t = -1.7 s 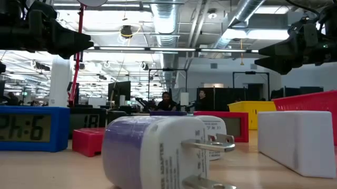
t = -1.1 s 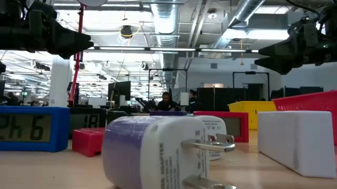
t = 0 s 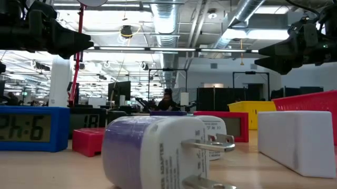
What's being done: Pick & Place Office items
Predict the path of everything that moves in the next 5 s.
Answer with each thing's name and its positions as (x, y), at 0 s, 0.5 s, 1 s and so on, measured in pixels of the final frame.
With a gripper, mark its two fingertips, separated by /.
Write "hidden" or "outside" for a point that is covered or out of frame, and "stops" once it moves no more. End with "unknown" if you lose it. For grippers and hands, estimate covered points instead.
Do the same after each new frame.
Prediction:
robot's right gripper: (258, 54)/(255, 64) (258, 54)/(255, 64) (258, 55)/(255, 63) (258, 52)/(255, 65) (258, 51)/(255, 65) (255, 54)/(255, 64) (254, 57)/(256, 67) (251, 41)/(252, 50) (225, 41)/(229, 48) (211, 49)/(216, 55) (205, 60)/(210, 65)

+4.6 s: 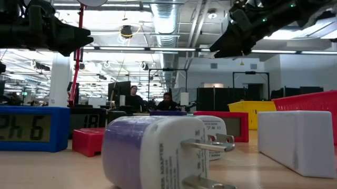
robot's right gripper: (209, 50)/(214, 57) (205, 63)/(210, 67) (202, 59)/(207, 65) (201, 61)/(208, 67) (202, 61)/(208, 67) (202, 61)/(208, 67) (202, 61)/(208, 67) (202, 61)/(208, 67) (202, 61)/(208, 67) (197, 63)/(201, 69) (183, 80)/(190, 83)

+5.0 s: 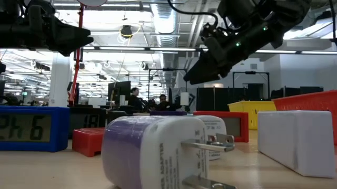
blue USB wall charger: hidden hidden hidden hidden hidden hidden hidden (216, 94) (246, 85) hidden hidden
robot's left gripper: (93, 41)/(90, 35) (93, 41)/(90, 35) (93, 41)/(90, 35) (93, 41)/(90, 35) (94, 42)/(91, 37) (94, 43)/(92, 38) (96, 44)/(93, 39) stops
robot's right gripper: (183, 80)/(190, 83) (187, 77)/(194, 82) (187, 76)/(194, 83) (189, 93)/(197, 97) (188, 110)/(196, 111) (186, 120)/(193, 118) (188, 122)/(192, 120) (196, 114)/(197, 113) (251, 83)/(251, 82) (265, 110)/(261, 108) (262, 111)/(252, 109)

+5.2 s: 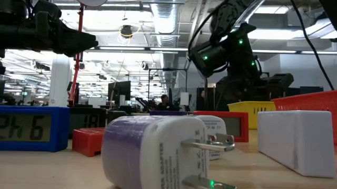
robot's left gripper: (98, 45)/(95, 41) (98, 45)/(95, 41) (98, 45)/(95, 41) (98, 45)/(95, 41) (98, 44)/(95, 40) (98, 43)/(95, 39) (98, 45)/(96, 41) (99, 49)/(97, 45) (99, 48)/(97, 44) (99, 48)/(97, 43) (101, 42)/(99, 34)
robot's right gripper: (263, 111)/(252, 110) (259, 112)/(252, 111) (261, 112)/(254, 111) (248, 97)/(242, 95) (195, 57)/(189, 59) (188, 86)/(188, 88) (200, 116)/(201, 113) (203, 127)/(203, 124) (201, 127)/(201, 124) (205, 123)/(204, 121) (188, 50)/(185, 59)

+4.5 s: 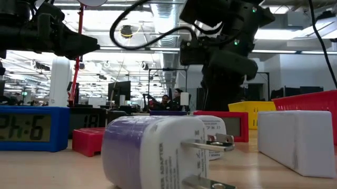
robot's left gripper: (99, 48)/(97, 43) (101, 42)/(99, 34) (135, 51)/(134, 47) (169, 54)/(168, 59) (155, 36)/(151, 37) (164, 28)/(163, 28) (167, 26)/(169, 26) (170, 23)/(174, 23) (173, 22)/(175, 23) (173, 26)/(174, 27) (173, 25)/(175, 26)
robot's right gripper: (205, 123)/(204, 121) (188, 50)/(185, 59) (177, 29)/(173, 42) (174, 22)/(171, 36) (162, 21)/(162, 33) (173, 17)/(171, 29) (171, 21)/(171, 34) (171, 16)/(171, 29) (171, 15)/(171, 28) (171, 17)/(171, 31) (171, 18)/(170, 37)

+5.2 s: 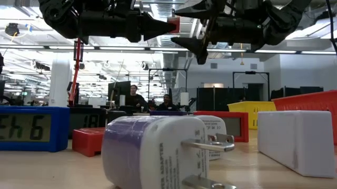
red USB wall charger: (173, 25) (169, 56) (160, 72) (160, 73) (160, 73) (172, 73) (184, 74) (224, 90) hidden hidden hidden
robot's left gripper: (174, 27)/(175, 28) (167, 57)/(168, 60) (157, 73)/(159, 75) (157, 74)/(160, 76) (157, 74)/(159, 76) (157, 74)/(160, 76) stops
robot's right gripper: (174, 15)/(171, 40) (178, 48)/(180, 70) (175, 56)/(182, 74) (163, 53)/(173, 67) (151, 64)/(163, 77) (155, 69)/(161, 75) (171, 69)/(175, 73) (233, 91)/(238, 91) (237, 107)/(242, 108) (238, 114)/(243, 114) (236, 113)/(244, 113)

